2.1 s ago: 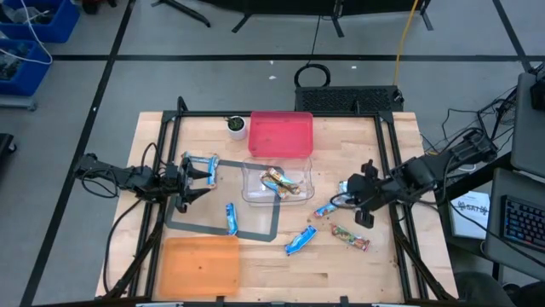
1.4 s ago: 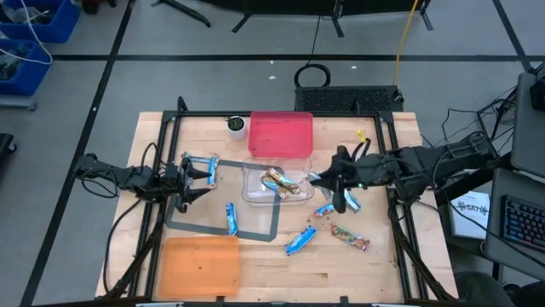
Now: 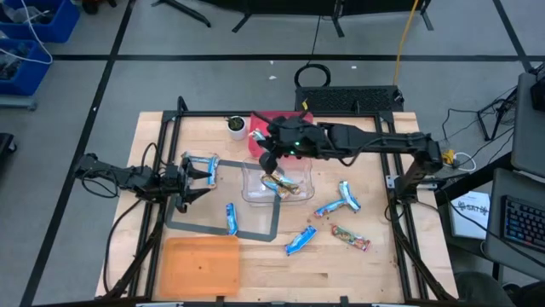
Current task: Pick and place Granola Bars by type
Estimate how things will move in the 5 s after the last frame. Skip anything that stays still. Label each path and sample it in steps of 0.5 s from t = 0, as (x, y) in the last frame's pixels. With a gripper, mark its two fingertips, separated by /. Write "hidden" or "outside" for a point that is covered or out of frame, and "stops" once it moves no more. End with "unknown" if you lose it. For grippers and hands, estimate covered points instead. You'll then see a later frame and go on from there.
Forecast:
blue granola bar: (265, 139) (276, 145) (282, 157) (285, 169) (287, 177) (290, 180) stops
robot's right gripper: (260, 140)/(260, 139) (271, 139)/(271, 139) (278, 147)/(278, 146) (274, 159)/(274, 159) (280, 163)/(280, 163) (286, 171)/(286, 171) (289, 174)/(289, 174) (290, 172)/(291, 172) (289, 173)/(294, 166) (288, 165)/(294, 155) (301, 158)/(309, 147)

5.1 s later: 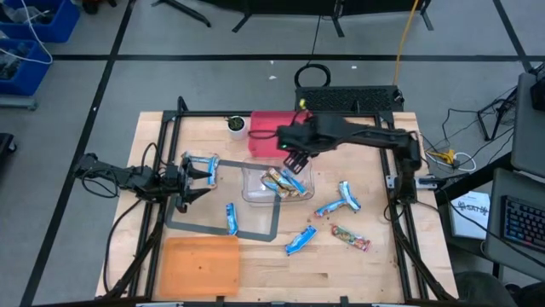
robot's right gripper: (302, 154)/(312, 144) (327, 151)/(339, 141) (360, 170)/(373, 159) (357, 176)/(370, 166) (345, 178)/(357, 170) (339, 182)/(351, 174) (339, 187)/(352, 180) (337, 188)/(350, 181) (337, 193)/(350, 187) (337, 193)/(346, 189) (341, 191)/(343, 190)

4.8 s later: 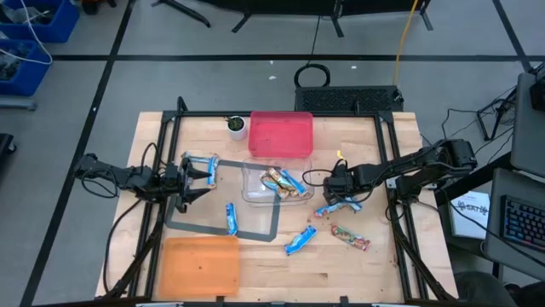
blue and silver granola bar: (350, 198) (350, 198) (348, 197) (349, 178) (340, 154) (320, 141) (307, 112) (299, 83) (298, 79) (298, 94) (295, 109)
robot's right gripper: (339, 192)/(344, 190) (342, 191)/(342, 190) (342, 189)/(342, 189) (340, 170)/(340, 170) (332, 147)/(332, 147) (312, 134)/(312, 134) (301, 110)/(301, 110) (292, 74)/(292, 74) (297, 61)/(298, 61) (296, 80)/(297, 80) (294, 98)/(295, 98)

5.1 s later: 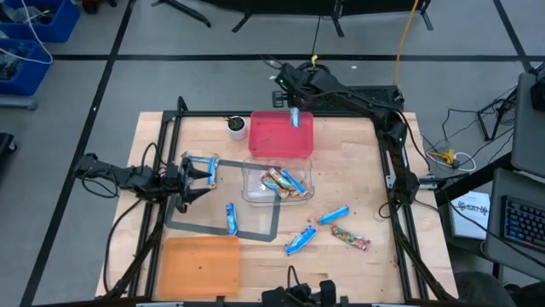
blue and silver granola bar: (295, 113) (296, 121) (298, 131) (296, 135) stops
robot's right gripper: (294, 101)/(294, 101) (296, 111)/(296, 111) (299, 122)/(299, 122) (293, 125)/(296, 125) (291, 127)/(298, 125) (289, 108)/(298, 105) (290, 98)/(302, 91) (287, 113)/(293, 92) (307, 146)/(300, 122) (316, 179)/(306, 157) (315, 200)/(302, 180)

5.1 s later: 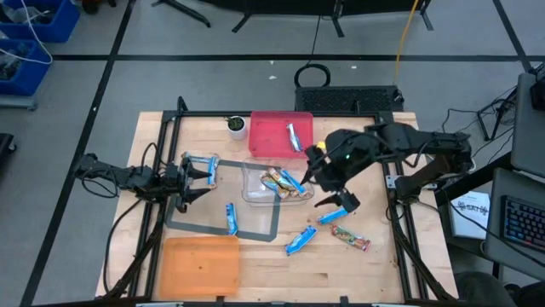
blue granola bar: (301, 240) (301, 240) (301, 240) (301, 240) (301, 240) (301, 240) (301, 240) (297, 235) (288, 219) (278, 177) (277, 103)
robot's right gripper: (314, 204)/(301, 185) (308, 215)/(296, 198) (306, 223)/(296, 208) (307, 232)/(297, 217) (306, 242)/(296, 229) (314, 243)/(303, 230) (309, 240)/(304, 234) (305, 235)/(305, 235) (297, 222)/(297, 221) (286, 177)/(286, 177) (281, 109)/(282, 109)

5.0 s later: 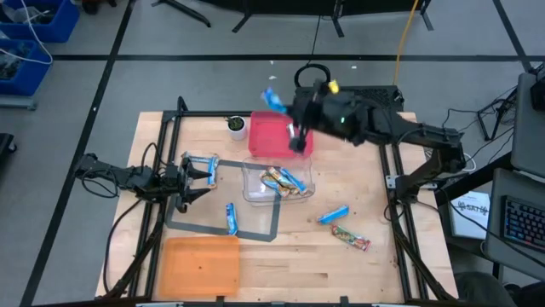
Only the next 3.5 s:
blue granola bar: (277, 103) (277, 83) (276, 91) (279, 107) (283, 122) (285, 128) stops
robot's right gripper: (281, 109)/(282, 109) (283, 89)/(283, 89) (278, 97)/(278, 97) (281, 116)/(281, 116) (284, 132)/(284, 132) (284, 140)/(284, 140) stops

